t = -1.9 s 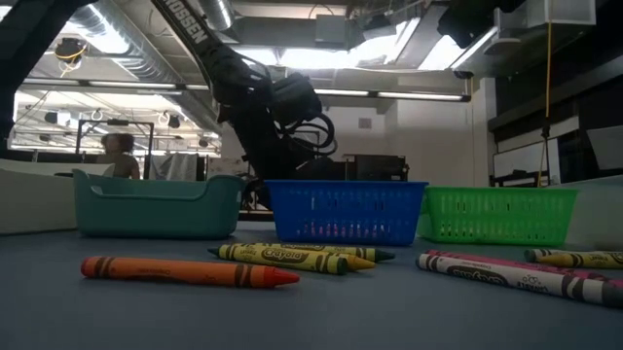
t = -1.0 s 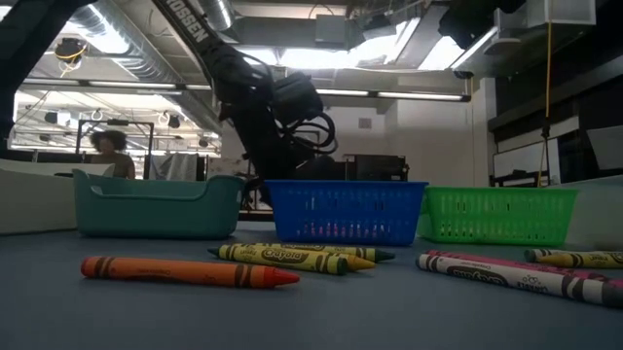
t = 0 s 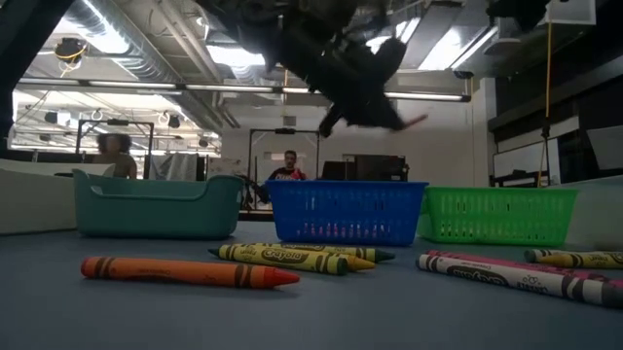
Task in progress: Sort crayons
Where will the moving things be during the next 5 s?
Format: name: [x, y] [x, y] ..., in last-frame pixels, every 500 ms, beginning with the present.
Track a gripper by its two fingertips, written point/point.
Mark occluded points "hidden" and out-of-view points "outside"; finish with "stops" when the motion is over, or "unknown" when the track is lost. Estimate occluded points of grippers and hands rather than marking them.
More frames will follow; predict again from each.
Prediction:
orange crayon: [403, 125] [429, 94] [455, 62] hidden hidden hidden hidden hidden [493, 14] [604, 90] hidden
robot's left gripper: [403, 125]/[404, 125] [448, 66]/[448, 64] [456, 54]/[457, 53] [465, 35]/[466, 33] outside outside outside outside [474, 1]/outside [464, 45]/[473, 32] [466, 48]/[475, 35]
robot's right gripper: outside/[489, 10] [486, 10]/[477, 25] [499, 5]/[486, 24] outside/[488, 6] outside outside outside outside outside [607, 93]/[604, 98] outside

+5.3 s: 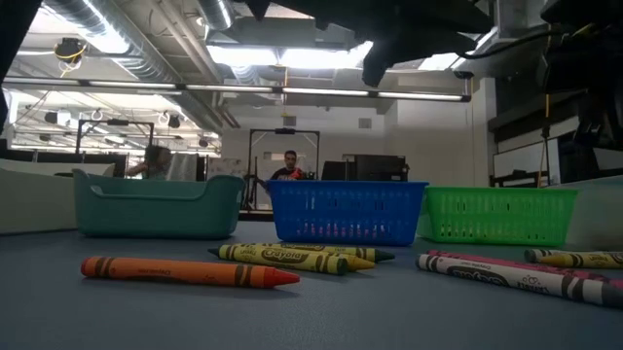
red-orange crayon: [189, 272] [189, 272] [189, 272] [189, 272] [189, 272] [246, 238] [347, 153] [453, 48] [471, 15] stops
robot's left gripper: [479, 40]/[487, 22] [343, 115]/[334, 92] [211, 162]/[190, 150] [151, 272]/[128, 276] [146, 280]/[134, 282] [180, 264]/[178, 264] [360, 141]/[361, 140] [454, 53]/[456, 51] [466, 21]/[468, 19] stops
robot's right gripper: outside outside [618, 133]/[612, 145] [618, 133]/[612, 145] [607, 126]/[602, 138] [591, 116]/[585, 129] [518, 50]/[511, 64] [503, 27]/[493, 40] [496, 2]/[485, 15] [468, 2]/[458, 14] outside/[455, 1]

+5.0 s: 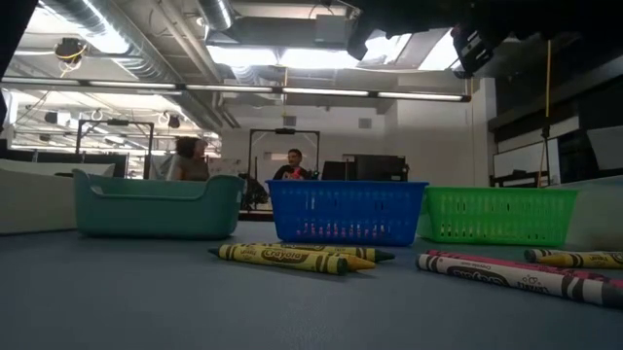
red-orange crayon: [471, 12] [520, 29] [568, 47] hidden hidden hidden hidden hidden hidden hidden hidden
robot's left gripper: [467, 16]/[468, 15] [466, 18]/[468, 16] [461, 35]/[475, 22] [461, 41]/[474, 28] [463, 39]/[476, 26] [464, 38]/[478, 25] [463, 42]/[476, 29] [460, 45]/[473, 32] [400, 20]/[408, 5] [394, 22]/[401, 8] [395, 21]/[402, 7]
robot's right gripper: outside/[455, 1] outside/[455, 2] [506, 16]/[500, 24] outside outside outside outside [594, 27]/[577, 58] [593, 22]/[567, 56] outside/[602, 126] outside/[590, 230]

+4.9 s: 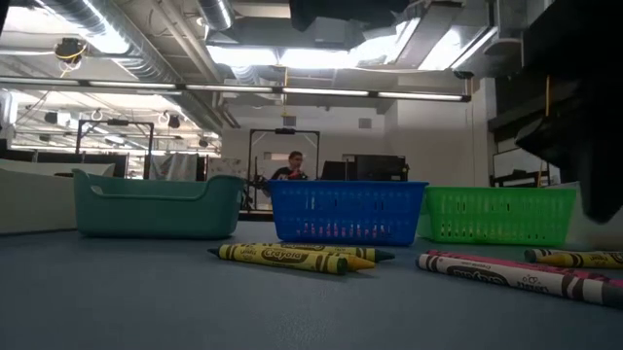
yellow crayon: [592, 260] [592, 260] [583, 258] [583, 258] [569, 240] [546, 211] hidden hidden hidden hidden hidden
gray crayon: [582, 257] [582, 257] [566, 253] stops
robot's left gripper: [395, 21]/[402, 7] [395, 21]/[402, 7] [395, 21]/[402, 7] [395, 21]/[402, 7] [395, 19]/[402, 4] outside outside outside outside outside outside
robot's right gripper: outside/[595, 216] [621, 254]/[581, 252] [610, 263]/[575, 257] [599, 262]/[590, 260] [595, 258]/[586, 257] [553, 214]/[544, 215] [415, 49]/[411, 53] outside outside outside outside

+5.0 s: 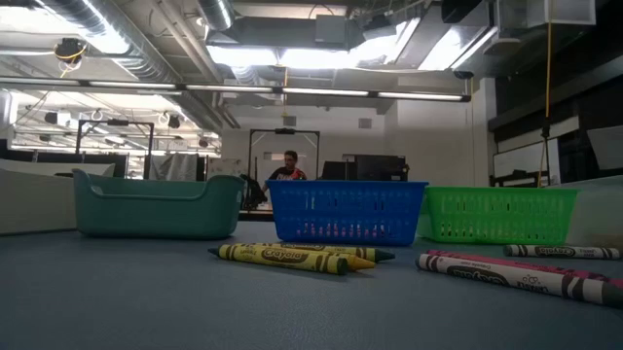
gray crayon: [563, 252] [563, 252] [563, 252] [563, 252] [563, 252] [563, 252] [563, 252] [563, 252] [569, 253] [569, 255] [488, 185]
robot's left gripper: outside outside outside [123, 4]/[123, 3] [44, 76]/[43, 76] [24, 120]/[22, 122] [32, 129]/[31, 132] [33, 129]/[32, 132] stops
robot's right gripper: outside outside outside [409, 23]/[393, 44] [418, 93]/[404, 104] [437, 130]/[420, 134] [518, 231]/[500, 225] [559, 254]/[534, 245] [572, 258]/[559, 255] [566, 256]/[562, 255] [542, 216]/[537, 217]

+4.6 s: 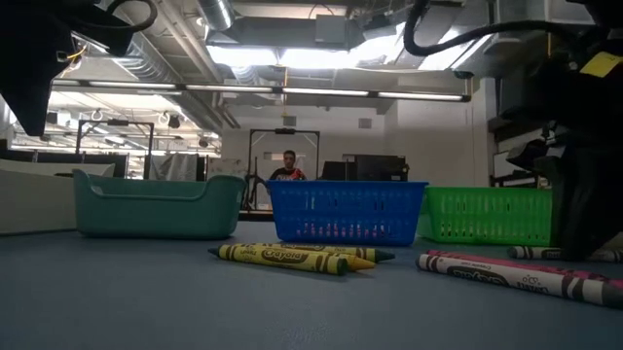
gray crayon: [568, 255] [468, 168] [368, 82] [291, 64] [211, 80] [183, 108] stops
white bin: [39, 197] [39, 197] [39, 197] [39, 197] [39, 197] [39, 197] [39, 197] [39, 197] [39, 197] [36, 181] [33, 169]
robot's left gripper: [35, 130]/[33, 132] [42, 130]/[41, 133] [48, 133]/[48, 135] [66, 132]/[67, 134] [48, 123]/[48, 123] [7, 11]/outside outside outside outside outside outside
robot's right gripper: [566, 255]/[562, 254] [523, 197]/[518, 199] [351, 68]/[351, 71] [301, 43]/[301, 46] [198, 71]/[200, 72] [176, 92]/[183, 95] [180, 99]/[190, 104] stops

